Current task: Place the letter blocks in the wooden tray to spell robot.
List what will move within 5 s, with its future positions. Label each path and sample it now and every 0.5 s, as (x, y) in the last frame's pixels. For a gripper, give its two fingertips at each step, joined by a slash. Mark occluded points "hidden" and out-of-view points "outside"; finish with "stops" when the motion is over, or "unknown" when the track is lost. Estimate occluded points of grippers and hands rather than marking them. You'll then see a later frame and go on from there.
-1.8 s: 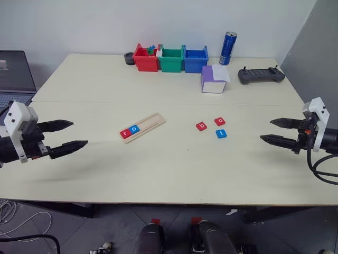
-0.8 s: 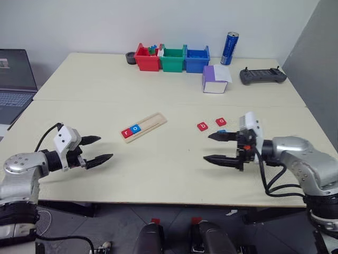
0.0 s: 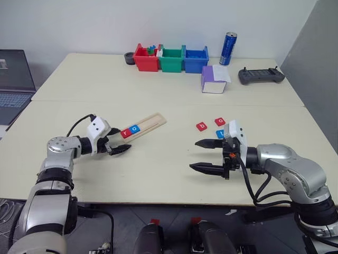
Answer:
wooden tray: (143, 128) (143, 128) (143, 128) (144, 128) (154, 137) (175, 153) (194, 163) (206, 163) (207, 163) (205, 163) (204, 162)
red letter r block: (126, 133) (126, 133) (126, 133) (127, 134) (136, 141) (155, 152) (173, 159) (185, 159) (186, 158) (185, 159) (183, 159)
blue letter o block: (134, 129) (134, 129) (134, 129) (136, 129) (145, 137) (165, 151) (184, 159) (195, 160) (197, 160) (195, 160) (194, 160)
left gripper: (121, 130)/(132, 146) (129, 125)/(139, 140) (129, 125)/(140, 138) (130, 127)/(140, 138) (140, 134)/(146, 147) (162, 145)/(162, 163) (182, 152)/(180, 171) (192, 152)/(191, 171) (192, 151)/(191, 171) (176, 140)/(176, 162) (148, 137)/(148, 162)
right gripper: (194, 144)/(189, 165) (195, 143)/(190, 165) (197, 143)/(190, 164) (198, 141)/(192, 162) (214, 144)/(208, 165) (230, 153)/(224, 176) (245, 157)/(239, 181) (252, 154)/(246, 177) (250, 150)/(245, 172) (235, 130)/(223, 145) (216, 119)/(202, 128)

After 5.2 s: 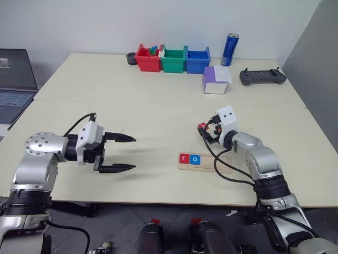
red letter b block: (202, 126) (201, 126) (200, 126) (257, 133) (251, 157) (252, 159) (252, 159) (252, 159) (251, 160) (217, 150) (206, 158)
left gripper: (136, 140)/(136, 166) (133, 141)/(133, 167) (133, 138)/(134, 165) (133, 137)/(133, 162) (128, 135)/(127, 160) (128, 142)/(126, 169) (126, 146)/(124, 174) (126, 151)/(124, 177) (127, 150)/(125, 176) (132, 150)/(129, 177) (133, 148)/(131, 175)
right gripper: (210, 120)/(198, 128) (204, 119)/(192, 128) (201, 121)/(195, 128) (258, 128)/(251, 137) (250, 151)/(245, 159) (270, 124)/(252, 138) (260, 141)/(260, 161) (251, 151)/(255, 171) (250, 155)/(251, 166) (216, 144)/(216, 156) (206, 152)/(204, 164)

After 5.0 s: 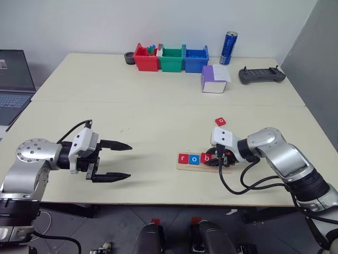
red letter b block: (206, 158) (205, 160) (206, 161) (203, 159) (203, 159) (203, 161) (203, 162) (201, 162) (202, 162) (198, 162) (198, 162)
left gripper: (133, 148)/(131, 175) (131, 149)/(130, 176) (129, 149)/(128, 176) (128, 148)/(128, 175) (128, 147)/(129, 173) (128, 146)/(129, 172) stops
right gripper: (206, 152)/(204, 164) (205, 154)/(203, 165) (206, 155)/(205, 166) (202, 154)/(201, 165) (202, 154)/(201, 165) (202, 155)/(202, 166) (202, 156)/(202, 167) (200, 156)/(200, 167) (203, 140)/(205, 162) (226, 113)/(216, 125) (221, 113)/(212, 121)

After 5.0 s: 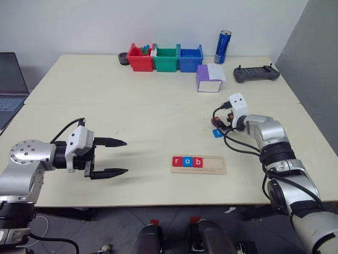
red letter o block: (217, 121) (217, 120) (231, 122) (245, 159) (245, 161) (248, 161) (248, 161) (241, 160) (221, 162) (213, 163) (209, 162)
left gripper: (127, 144)/(128, 170) (127, 143)/(129, 169) (132, 137)/(133, 162) (138, 136)/(138, 160) (137, 136)/(136, 161) (135, 139)/(134, 164) (133, 138)/(133, 164) (132, 137)/(133, 162) (134, 140)/(134, 165) (133, 140)/(134, 166) (130, 139)/(132, 165)
right gripper: (221, 113)/(212, 121) (221, 116)/(214, 123) (234, 119)/(227, 125) (248, 152)/(240, 161) (251, 148)/(241, 162) (250, 147)/(248, 168) (250, 156)/(248, 167) (242, 154)/(242, 166) (222, 156)/(223, 168) (213, 157)/(214, 168) (209, 156)/(210, 167)

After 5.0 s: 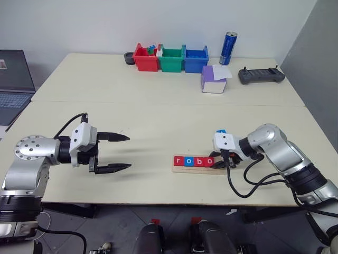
blue letter t block: (221, 134) (221, 134) (221, 134) (221, 134) (234, 129) (247, 158) (248, 159) (249, 160) (248, 159) (239, 161) (224, 164)
right gripper: (209, 156)/(210, 167) (208, 152)/(211, 174) (228, 122)/(216, 136) (224, 127)/(216, 138) (236, 125)/(230, 133) (250, 150)/(243, 160) (256, 143)/(248, 157) (249, 147)/(251, 167) (246, 152)/(249, 168) (238, 155)/(240, 167) (224, 158)/(226, 169)

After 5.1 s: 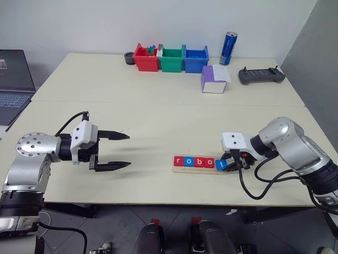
red letter r block: (178, 161) (178, 161) (177, 162) (175, 164) (175, 170) (177, 173) stops
blue letter o block: (189, 161) (189, 161) (187, 162) (186, 163) (185, 168) stops
blue letter t block: (221, 165) (221, 161) (218, 162) (216, 161) stops
left gripper: (130, 138)/(131, 163) (129, 139)/(131, 164) (129, 139)/(131, 164) (129, 139)/(131, 164) (129, 139)/(131, 164) (124, 133)/(126, 159) (117, 130)/(120, 157) (117, 136)/(120, 164) (126, 146)/(128, 176) (132, 152)/(134, 182) (138, 153)/(142, 183)
right gripper: (221, 158)/(223, 170) (220, 156)/(222, 167) (218, 156)/(220, 167) (214, 155)/(217, 168) (212, 153)/(216, 173) (231, 136)/(233, 159) (229, 138)/(230, 162) (217, 150)/(223, 174) (211, 151)/(217, 173) (207, 152)/(215, 173) (206, 153)/(214, 174)

